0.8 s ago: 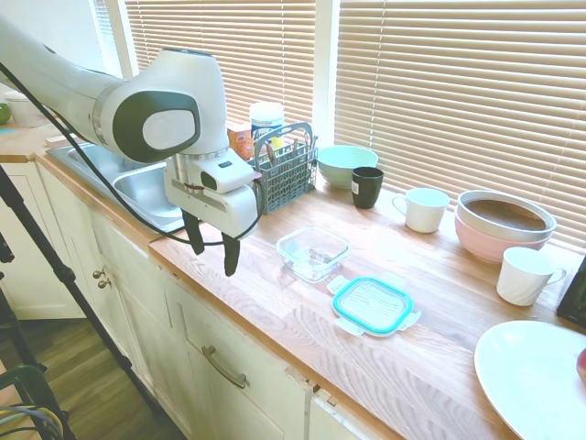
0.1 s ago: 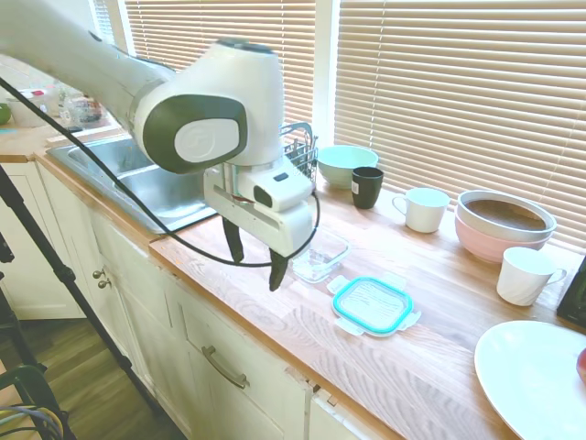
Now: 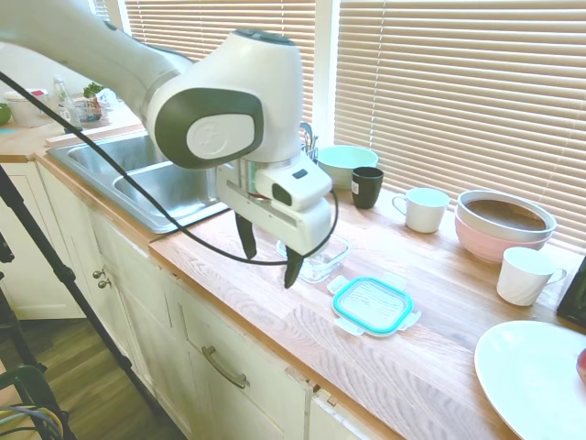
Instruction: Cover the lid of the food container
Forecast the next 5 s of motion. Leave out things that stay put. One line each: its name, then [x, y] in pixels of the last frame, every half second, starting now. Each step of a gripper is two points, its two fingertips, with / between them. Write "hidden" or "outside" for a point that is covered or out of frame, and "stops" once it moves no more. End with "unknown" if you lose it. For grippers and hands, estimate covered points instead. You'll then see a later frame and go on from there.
clear lid with turquoise rim: [373, 305] [373, 305] [373, 305] [373, 305] [373, 305] [373, 305] [373, 305] [371, 304] [369, 303] [363, 295] [346, 275]
gripper: [283, 283]/[250, 258] [353, 295]/[314, 265] [406, 321]/[365, 286] [419, 335]/[381, 298] [412, 333]/[378, 296] [413, 326]/[379, 291] [414, 326]/[381, 290] [415, 328]/[393, 302] [407, 322]/[400, 314] [403, 312]/[403, 312] [377, 265]/[377, 265]

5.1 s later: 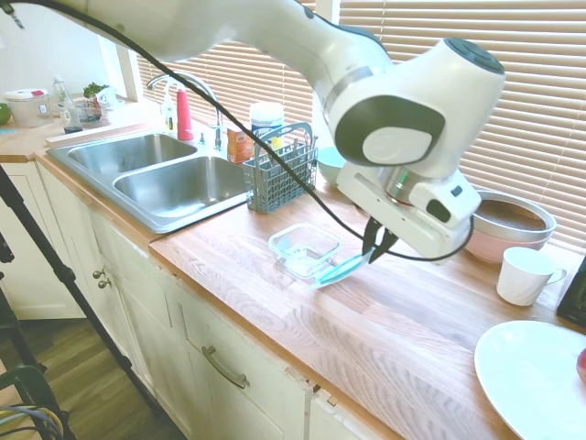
clear lid with turquoise rim: [342, 269] [342, 249] [330, 234] [331, 228] [323, 227] [319, 232] [316, 239] [315, 242] stops
clear glass food container: [305, 251] [305, 251] [305, 251] [305, 253] [306, 254] [308, 255] [312, 255] [314, 255] stops
gripper: [366, 252]/[366, 252] [346, 219]/[346, 219] [333, 201]/[333, 201] [336, 191]/[336, 191] [320, 189]/[320, 189] [304, 197]/[304, 197] [294, 211]/[294, 211] [293, 221]/[293, 221] [294, 221]/[294, 221] [299, 220]/[292, 217] [295, 199]/[276, 192]

